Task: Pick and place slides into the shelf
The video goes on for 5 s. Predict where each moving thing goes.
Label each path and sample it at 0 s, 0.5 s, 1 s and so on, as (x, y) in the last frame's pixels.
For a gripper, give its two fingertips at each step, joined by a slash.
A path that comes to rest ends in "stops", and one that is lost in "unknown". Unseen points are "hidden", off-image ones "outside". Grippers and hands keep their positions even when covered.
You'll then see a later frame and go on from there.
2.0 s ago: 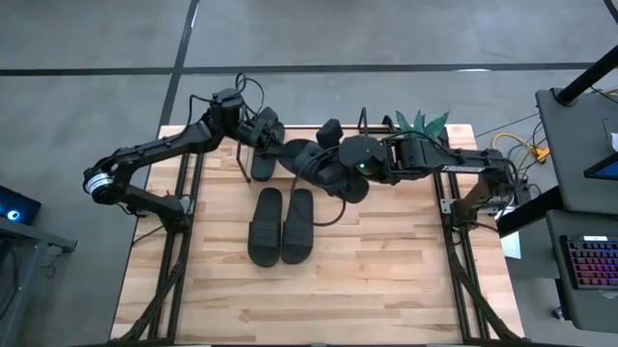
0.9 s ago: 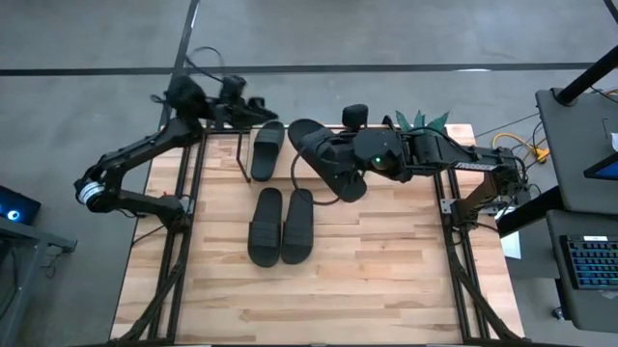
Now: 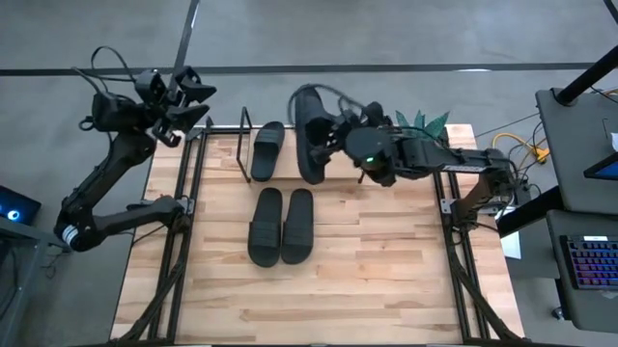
black slide sandal: (311, 135) (301, 139) (292, 143) (294, 140) (295, 148) (296, 151) (297, 152) stops
robot's left gripper: (214, 90)/(208, 106) (207, 97)/(202, 114) (166, 109)/(165, 129) (159, 124)/(158, 144) (159, 126)/(158, 147) (158, 127)/(157, 148) (160, 129)/(159, 149) (160, 130)/(158, 150) (160, 130)/(158, 150) stops
robot's right gripper: (325, 115)/(325, 115) (312, 124)/(312, 124) (303, 126)/(303, 126) (303, 121)/(303, 121) (304, 134)/(304, 134) (305, 132)/(305, 132) (302, 134)/(302, 134) (303, 142)/(305, 135) (297, 151)/(302, 140) (264, 160)/(267, 147) (268, 150)/(270, 140)

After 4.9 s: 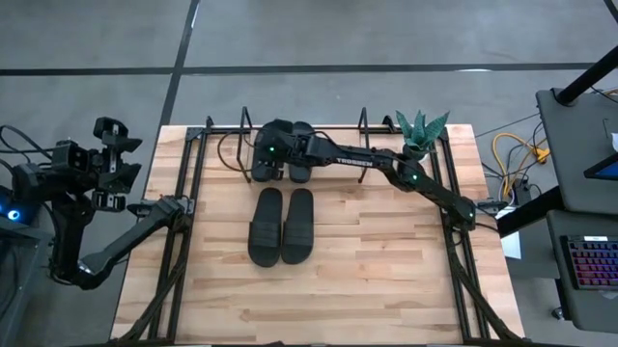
robot's right gripper: (266, 152)/(268, 142) (269, 147)/(272, 137) (273, 148)/(274, 139) (273, 143)/(273, 142) (264, 140)/(264, 140) (264, 136)/(264, 136) (263, 139)/(263, 139) (265, 144)/(267, 138) (266, 144)/(270, 135) (275, 161)/(276, 158) (280, 171)/(280, 171)

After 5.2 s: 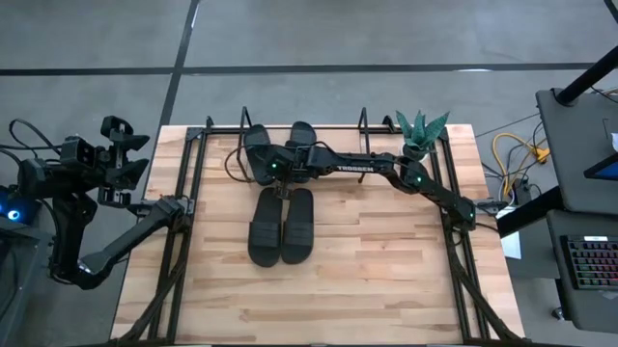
robot's right gripper: (279, 173)/(279, 173) (274, 174)/(274, 174) (280, 172)/(280, 172) (276, 180)/(276, 180) (270, 183)/(270, 183) (272, 186)/(272, 186) (272, 175)/(272, 175) (270, 178)/(270, 178) (265, 183)/(266, 183) (275, 158)/(275, 158) (290, 147)/(291, 138)

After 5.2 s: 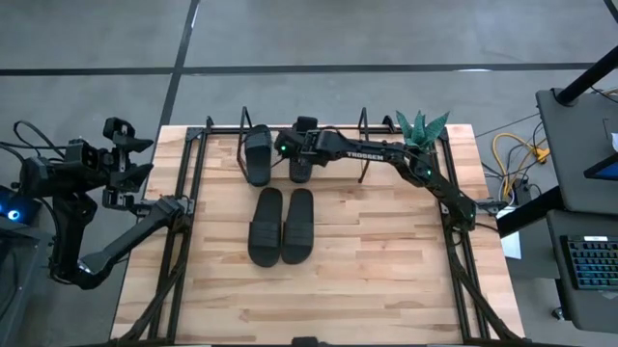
black slide sandal: (301, 152) (301, 151) (299, 151) (293, 152) (288, 153) stops
robot's right gripper: (297, 148)/(299, 138) (302, 145)/(303, 138) (298, 140)/(298, 140) (286, 139)/(286, 139) (284, 141)/(284, 141) (284, 139)/(284, 139) (283, 143)/(283, 140) (278, 139)/(280, 132) (273, 128)/(276, 121) (287, 183)/(289, 178) (294, 209)/(297, 202)

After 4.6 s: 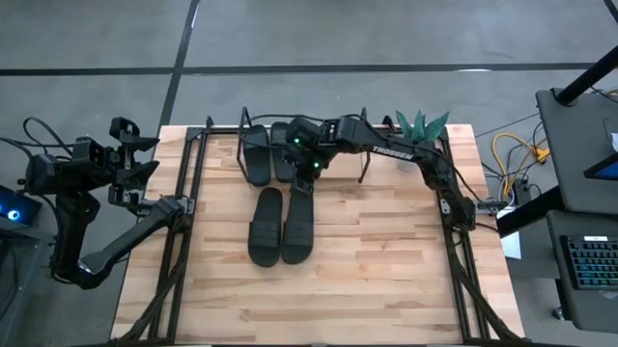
black slide sandal: (298, 227) (298, 227) (298, 227) (298, 227) (298, 228) (299, 228) (303, 224) (307, 215) (305, 152) (301, 95) (299, 94)
robot's left gripper: (173, 133)/(172, 152) (174, 130)/(174, 148) (178, 125)/(179, 142) (180, 123)/(182, 139) (182, 123)/(183, 139) (182, 123)/(183, 139) (182, 123)/(183, 139) (182, 123)/(183, 139) (196, 128)/(194, 142) (218, 122)/(216, 133) (235, 114)/(230, 123)
robot's right gripper: (291, 190)/(293, 186) (298, 215)/(301, 206) (301, 229)/(302, 217) (301, 235)/(302, 225) (303, 240)/(304, 233) (303, 237)/(303, 236) (304, 236)/(304, 236) (311, 226)/(311, 226) (298, 191)/(297, 190) (291, 107)/(291, 107) (283, 112)/(284, 112)

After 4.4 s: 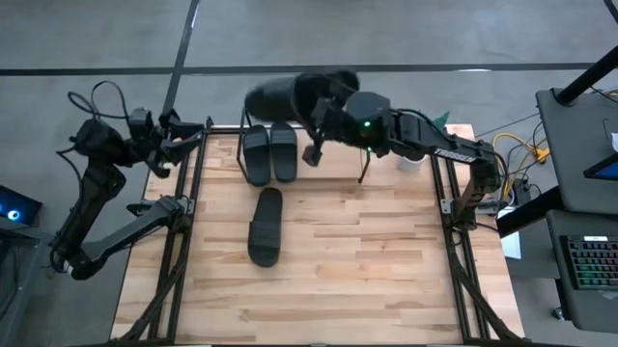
black slide sandal: (301, 95) (300, 94) (298, 93) (296, 92) (299, 92) (301, 92) (299, 82) (292, 55) (300, 63) stops
robot's left gripper: (214, 124)/(212, 135) (230, 116)/(225, 126) (244, 101)/(240, 110) (242, 94)/(239, 105) (255, 96)/(251, 107) (258, 95)/(258, 96) (256, 81)/(256, 82) (256, 74)/(255, 74) (264, 81)/(264, 81) stops
robot's right gripper: (292, 116)/(292, 115) (284, 110)/(285, 110) (283, 113)/(284, 113) (285, 111)/(285, 110) (284, 113)/(284, 113) (286, 119)/(286, 118) (296, 107)/(300, 99) (288, 124)/(288, 112) (276, 120)/(273, 113) (275, 111)/(274, 102) (275, 107)/(273, 98)

